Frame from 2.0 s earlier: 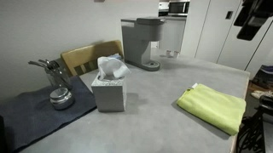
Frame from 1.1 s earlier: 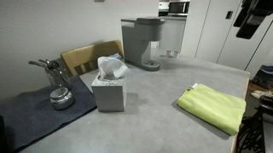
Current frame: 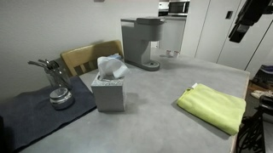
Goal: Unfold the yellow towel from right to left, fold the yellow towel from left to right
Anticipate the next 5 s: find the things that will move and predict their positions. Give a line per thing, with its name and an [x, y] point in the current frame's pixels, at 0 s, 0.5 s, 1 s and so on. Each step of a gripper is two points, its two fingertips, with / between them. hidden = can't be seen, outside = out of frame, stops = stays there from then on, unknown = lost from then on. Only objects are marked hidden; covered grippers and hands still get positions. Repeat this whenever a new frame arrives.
gripper: [232, 39]/[234, 42] [224, 47]/[219, 52] [224, 61]/[215, 67] [223, 65]/[214, 69] [220, 57]/[212, 59] [224, 70]/[214, 74] [227, 81]/[216, 85] [226, 82]/[215, 86] [228, 88]/[219, 91] [228, 90]/[224, 94] [229, 94]/[227, 97]

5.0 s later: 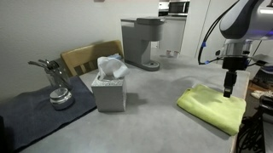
yellow towel: [214, 108] [214, 108] [214, 108] [214, 108] [213, 107] [213, 105] [212, 103] [212, 105] [211, 106] [208, 108] [205, 112]
gripper: [229, 94]/[227, 97] [228, 95]/[226, 97] [227, 95]/[226, 97] [226, 98]/[226, 99] [226, 98]/[226, 98] [222, 90]/[222, 90] [218, 85]/[218, 85] [215, 86]/[215, 86] [209, 91]/[209, 91] [198, 97]/[198, 97] [183, 103]/[183, 103]

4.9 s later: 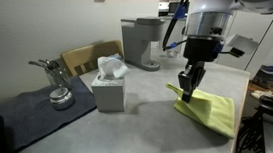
yellow towel: [205, 110] [204, 115] [202, 120] [196, 128] stops
gripper: [186, 100]/[186, 100] [181, 114]/[181, 114] [189, 122]/[189, 123] [195, 126]/[196, 128] [192, 123]/[196, 131] [189, 115]/[191, 126] [182, 108]/[177, 120] [184, 108]/[176, 125] [188, 115]/[177, 136] [189, 121]/[178, 144] [190, 121]/[179, 144]

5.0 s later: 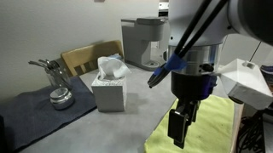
gripper: [190, 121]/[179, 144] [193, 128]/outside [187, 137]/outside [185, 140]/outside [183, 146]/outside [177, 149]/outside [174, 151]/outside [173, 151]/outside outside outside outside

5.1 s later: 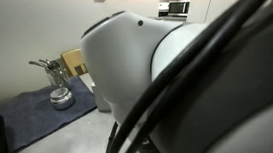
yellow towel: hidden hidden [192, 133] [193, 131] [195, 130] [196, 129] [196, 127] [195, 124] [195, 123] [195, 121] [197, 119]
gripper: outside outside outside outside [172, 151]/[172, 151] [180, 145]/[180, 146] [180, 138]/[179, 139] [170, 126]/[170, 127] [174, 125]/[173, 125] [179, 114]/[179, 115] [186, 104]/[186, 105]

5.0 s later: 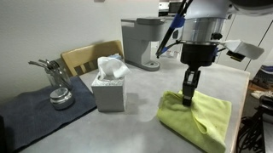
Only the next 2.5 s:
yellow towel: [197, 119] [200, 116] [203, 112] [208, 108] [214, 103] [212, 109]
gripper: [186, 104]/[186, 105] [196, 97]/[196, 98] [203, 91]/[203, 91] [209, 86]/[209, 87] [219, 79]/[219, 80] [223, 76]/[228, 79]

